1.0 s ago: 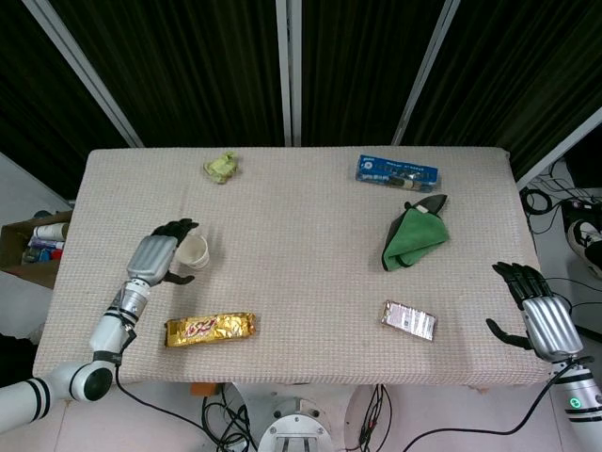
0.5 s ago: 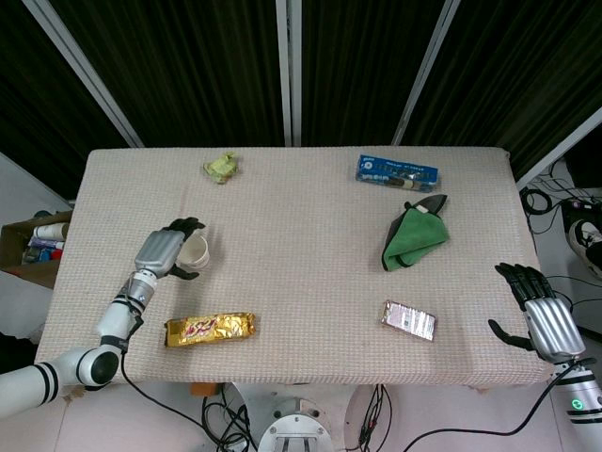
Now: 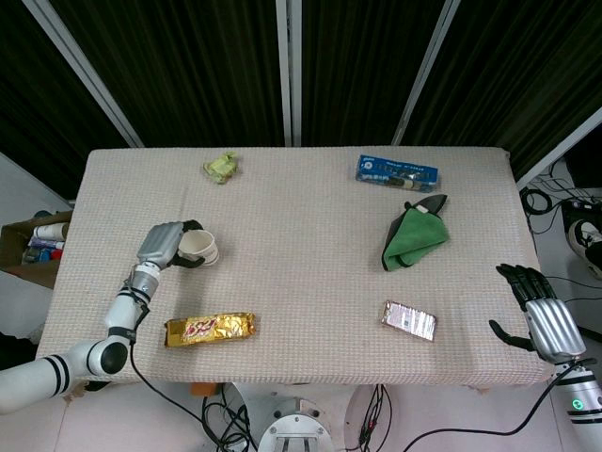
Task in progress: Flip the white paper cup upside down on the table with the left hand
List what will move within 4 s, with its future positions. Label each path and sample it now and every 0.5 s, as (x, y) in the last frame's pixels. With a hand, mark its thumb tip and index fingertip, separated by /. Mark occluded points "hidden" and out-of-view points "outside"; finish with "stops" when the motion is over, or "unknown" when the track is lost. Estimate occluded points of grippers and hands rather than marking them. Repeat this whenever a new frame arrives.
white paper cup: (199, 248) (217, 244) (206, 245) (203, 246) (203, 246) (211, 241) (213, 231) (197, 237) (197, 237)
left robot hand: (204, 260)/(202, 228) (220, 254)/(211, 224) (200, 259)/(201, 219) (204, 264)/(217, 224) (209, 259)/(220, 227) (218, 255)/(222, 227) (226, 241)/(216, 214) (207, 250)/(204, 219) (179, 247)/(174, 204)

